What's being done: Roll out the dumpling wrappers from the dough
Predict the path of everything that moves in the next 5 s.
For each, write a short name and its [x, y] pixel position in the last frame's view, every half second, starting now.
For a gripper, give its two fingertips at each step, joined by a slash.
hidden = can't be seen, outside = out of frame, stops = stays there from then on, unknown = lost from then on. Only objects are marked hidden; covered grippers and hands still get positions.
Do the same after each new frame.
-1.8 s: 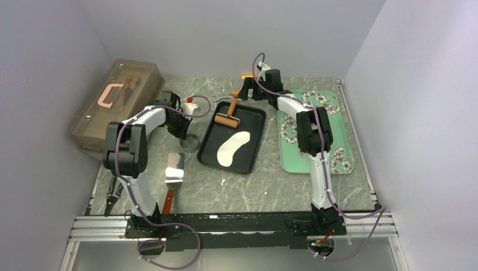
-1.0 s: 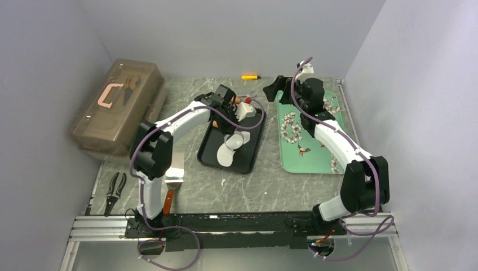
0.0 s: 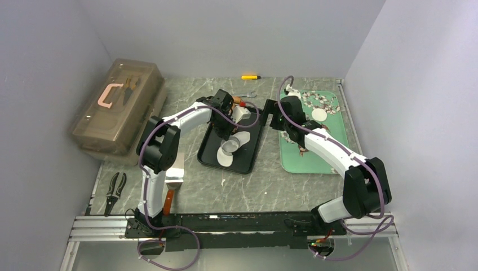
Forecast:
robot's left gripper: [228, 140]/[228, 140] [226, 137]/[230, 143] [214, 132]/[217, 134] [219, 137]/[223, 139] [224, 140]/[224, 140] stops
robot's right gripper: [260, 118]/[279, 122] [268, 117]/[288, 122] [251, 137]/[264, 138] [236, 139]/[242, 139] [237, 143]/[238, 143] stops

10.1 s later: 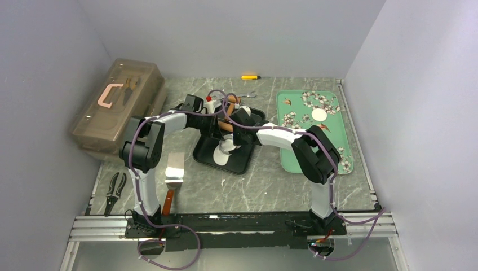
metal ring cutter: [228, 144] [229, 145] [228, 142] [228, 138] [226, 135] [224, 129] [221, 125] [219, 122] stops
round cut dough wrapper: [228, 146] [229, 147] [228, 143] [228, 139] [227, 136] [224, 130] [221, 126] stops
robot's left gripper: [224, 140]/[224, 140] [223, 141]/[223, 141] [222, 136]/[222, 136] [222, 131]/[222, 131] [222, 130]/[222, 130] [219, 124]/[219, 124] [216, 116]/[216, 116] stops
robot's right gripper: [237, 142]/[237, 142] [237, 143]/[237, 143] [236, 137]/[236, 137] [236, 132]/[236, 132] [236, 131]/[236, 131] [233, 125]/[233, 125] [230, 117]/[231, 116] [229, 113]/[229, 113] [229, 114]/[230, 114] [227, 113]/[228, 113] [224, 112]/[231, 111]

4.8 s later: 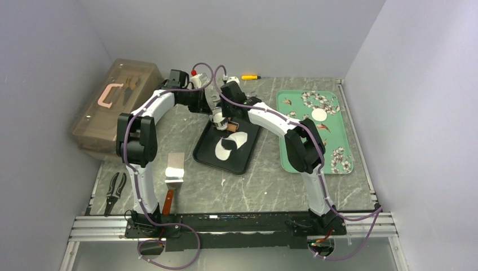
metal spatula with wooden handle: [173, 178] [173, 178] [173, 178] [173, 178] [173, 178] [172, 177] [177, 174] [195, 168] [218, 162] [228, 158] [222, 156]
robot's right gripper: [224, 112]/[228, 111] [222, 111]/[236, 110] [223, 103]/[240, 98] [201, 179]/[201, 157] [179, 197]/[171, 176] [166, 207]/[158, 190] [162, 188]/[161, 187] [178, 181]/[177, 178] [199, 174]/[199, 171] [214, 173]/[214, 170] [204, 172]/[204, 170]

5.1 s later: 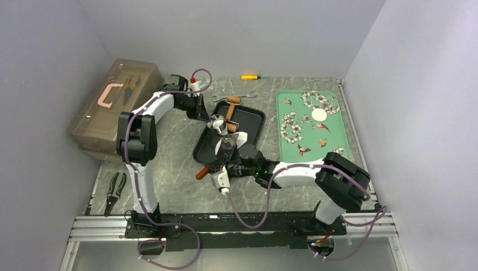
metal ring cutter: [217, 124] [217, 125] [217, 128] [214, 127] [211, 126] [206, 125] [200, 124] [200, 124] stops
round cut dough wrapper: [220, 127] [220, 128] [220, 131] [217, 130] [214, 129] [210, 128] [204, 127] [204, 126] [205, 124] hidden hidden
metal spatula with wooden handle: [220, 155] [225, 146] [230, 136] [236, 134] [241, 133] [233, 140] [220, 151] [220, 155] stops
robot's left gripper: [211, 121]/[211, 121] [212, 122]/[212, 122] [211, 125]/[211, 125] [206, 120]/[206, 120] [205, 120]/[205, 120] [201, 123]/[201, 123] [194, 120]/[194, 120] [194, 119]/[194, 119] [195, 118]/[195, 118] stops
robot's right gripper: [204, 169]/[204, 167] [207, 159]/[207, 157] [214, 146]/[214, 144] [220, 143]/[220, 141] [226, 136]/[227, 133] [218, 149]/[219, 147] [203, 164]/[203, 162] [213, 177]/[211, 164] [219, 179]/[217, 154] [201, 136]/[220, 128] [198, 178]/[218, 170]

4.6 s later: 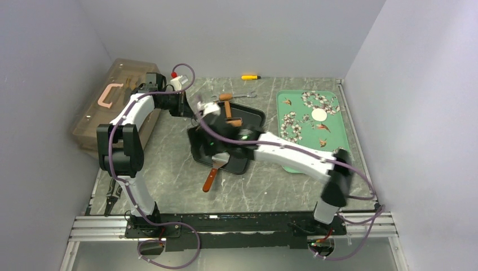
metal ring cutter: [202, 121] [202, 121] [203, 121] [205, 123] [207, 125] [209, 129] [201, 126] [185, 127] [177, 136] stops
round cut dough wrapper: hidden hidden [206, 123] [207, 125] [209, 127] [205, 136] [202, 143] [202, 143] [202, 143] [202, 143] [199, 146]
metal spatula with wooden handle: [219, 159] [220, 159] [222, 158] [220, 158] [225, 157] [229, 154] [229, 150] [231, 145] [232, 140] [227, 140] [224, 143]
robot's left gripper: [196, 116]/[196, 116] [196, 116]/[196, 116] [196, 117]/[196, 117] [199, 119]/[199, 119] [202, 120]/[202, 120] [203, 124]/[203, 124] [202, 122]/[202, 122] [176, 123]/[176, 123] [171, 133]/[171, 133] [179, 123]/[184, 125] [188, 132]/[191, 133]
robot's right gripper: [193, 151]/[213, 143] [198, 176]/[218, 168] [217, 186]/[232, 181] [223, 185]/[230, 182] [236, 180]/[241, 177] [243, 176]/[247, 173] [243, 174]/[248, 171] [243, 156]/[247, 152] [246, 156]/[250, 153] [247, 154]/[250, 149] [247, 153]/[250, 148]

